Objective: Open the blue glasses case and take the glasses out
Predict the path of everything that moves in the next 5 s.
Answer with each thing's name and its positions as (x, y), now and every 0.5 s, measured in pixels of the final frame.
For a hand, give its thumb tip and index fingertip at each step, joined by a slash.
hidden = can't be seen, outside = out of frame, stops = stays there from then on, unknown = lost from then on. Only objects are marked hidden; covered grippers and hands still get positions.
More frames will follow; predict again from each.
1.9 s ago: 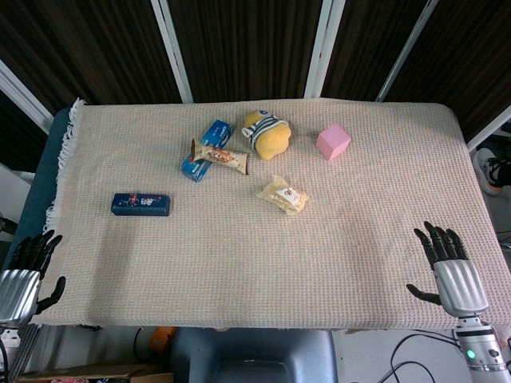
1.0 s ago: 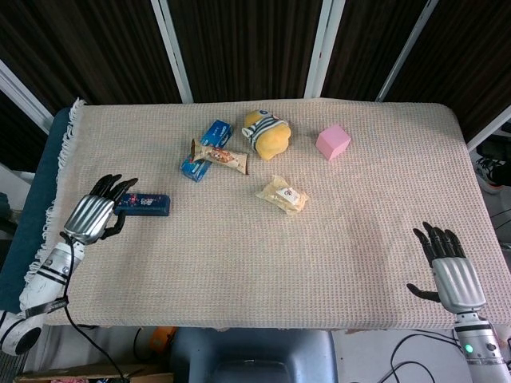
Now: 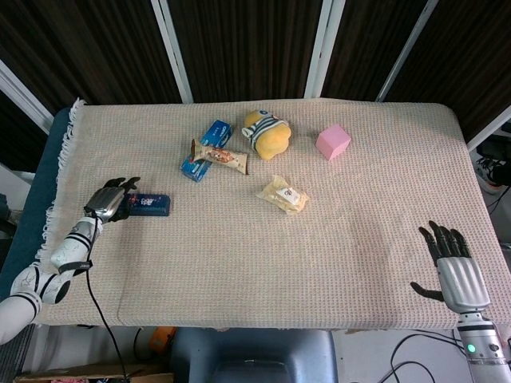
blue glasses case: (141, 204) (147, 213) (156, 221) (167, 223) (169, 221) (167, 219) stops
left robot hand: (130, 206)/(136, 188) (130, 221)/(139, 207) (138, 238)/(149, 229) (158, 251)/(168, 245) (177, 245)/(185, 235) (183, 239)/(192, 224) (169, 235)/(183, 208) (165, 239)/(182, 207) (176, 241)/(189, 216) (180, 238)/(189, 220) (179, 237)/(188, 221)
right robot hand: (411, 283)/(420, 227) (413, 285)/(424, 228) (416, 286)/(428, 229) (419, 286)/(433, 229) (421, 286)/(436, 228) (421, 286)/(436, 229) (416, 290)/(428, 232) (414, 292)/(423, 234) (414, 291)/(424, 233) stops

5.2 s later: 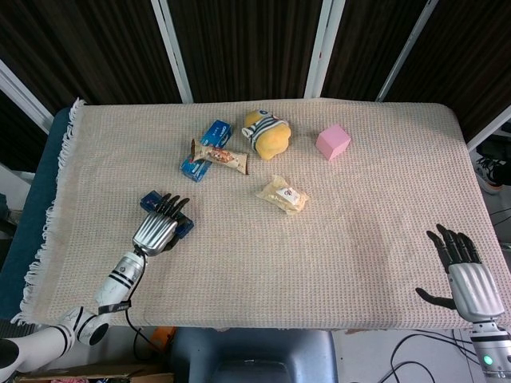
blue glasses case: (167, 215) (167, 213) (169, 211) (174, 208) (176, 207) (176, 207) (174, 208) (167, 213) (162, 227) (162, 240) (161, 242)
thin-framed glasses: hidden hidden hidden (166, 215) (166, 215) (166, 215) (165, 215) (166, 220) (169, 228) (171, 236) (171, 238)
left robot hand: (178, 236)/(188, 222) (176, 232)/(185, 218) (193, 218)/(198, 207) (185, 215)/(194, 202) (163, 213)/(172, 202) (147, 205)/(155, 194) (141, 208)/(147, 199) (138, 225)/(145, 218) (147, 250)/(155, 244) (159, 268)/(168, 262) (173, 271)/(184, 265)
right robot hand: (416, 289)/(428, 231) (417, 289)/(428, 231) (423, 286)/(438, 228) (422, 288)/(436, 230) (420, 289)/(432, 231) (419, 289)/(431, 231) (419, 290)/(432, 232) (419, 292)/(431, 233) (420, 293)/(432, 235) (422, 294)/(435, 235) (426, 294)/(441, 235)

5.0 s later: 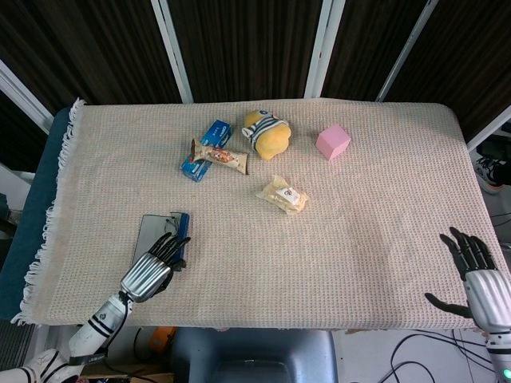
blue glasses case: (161, 242) (161, 242) (163, 247) (171, 258) (180, 264) (190, 257) (193, 255) stops
thin-framed glasses: (171, 238) (171, 238) (172, 243) (178, 251) (187, 253) (191, 243) stops
left robot hand: (173, 271)/(184, 265) (157, 266)/(167, 259) (158, 277)/(169, 270) (175, 281)/(186, 273) (193, 270)/(203, 262) (197, 250)/(208, 240) (190, 242)/(198, 229) (185, 240)/(191, 227) stops
right robot hand: (426, 294)/(441, 235) (426, 294)/(441, 235) (426, 294)/(442, 235) (430, 294)/(448, 234) (436, 294)/(457, 234) (439, 293)/(460, 233) (437, 294)/(457, 235) stops

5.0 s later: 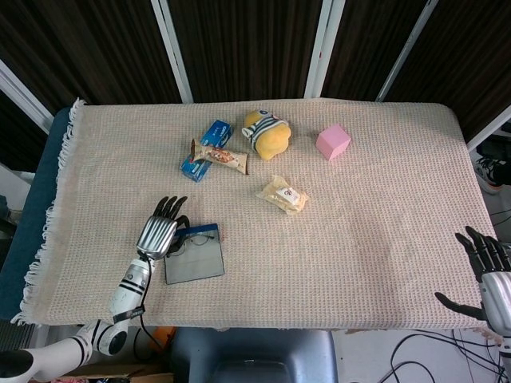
blue glasses case: (192, 254) (192, 247) (191, 244) (189, 239) (188, 235) (182, 221) (184, 224) stops
thin-framed glasses: (189, 243) (192, 238) (190, 235) (202, 259) stops
left robot hand: (184, 237)/(188, 226) (186, 231)/(190, 219) (184, 227)/(188, 217) (182, 223)/(186, 213) (181, 219)/(185, 209) (176, 203)/(177, 187) (174, 210)/(173, 176) (169, 234)/(177, 197) (182, 263)/(191, 227) (197, 278)/(206, 251) (203, 269)/(210, 248)
right robot hand: (436, 294)/(456, 234) (437, 294)/(457, 234) (437, 294)/(457, 234) (437, 294)/(457, 234) (437, 294)/(457, 234) (437, 294)/(457, 234) (435, 295)/(454, 235) (430, 300)/(446, 239) (427, 302)/(442, 242) stops

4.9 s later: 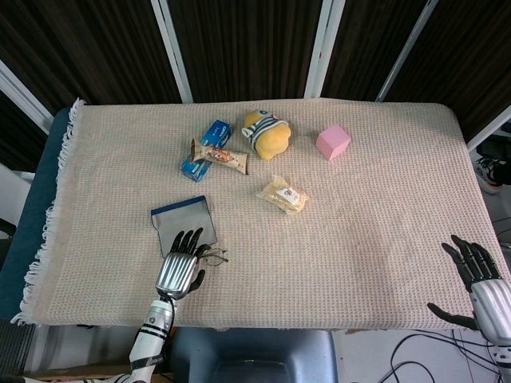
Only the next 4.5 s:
thin-framed glasses: (203, 261) (203, 261) (203, 261) (202, 260) (209, 259) (243, 277) (260, 285) stops
left robot hand: (203, 271)/(210, 248) (203, 265)/(208, 249) (202, 261)/(206, 252) (202, 259)/(204, 253) (208, 258)/(210, 253) (243, 272)/(245, 268) (260, 281)/(266, 270) (256, 282)/(268, 253) (183, 284)/(192, 245) (104, 283)/(103, 241)
right robot hand: (428, 304)/(442, 244) (430, 304)/(445, 243) (432, 304)/(448, 243) (433, 304)/(450, 243) (434, 305)/(450, 243) (434, 305)/(451, 244) (440, 306)/(459, 244) (442, 304)/(461, 244) (427, 301)/(438, 242) (414, 300)/(422, 241)

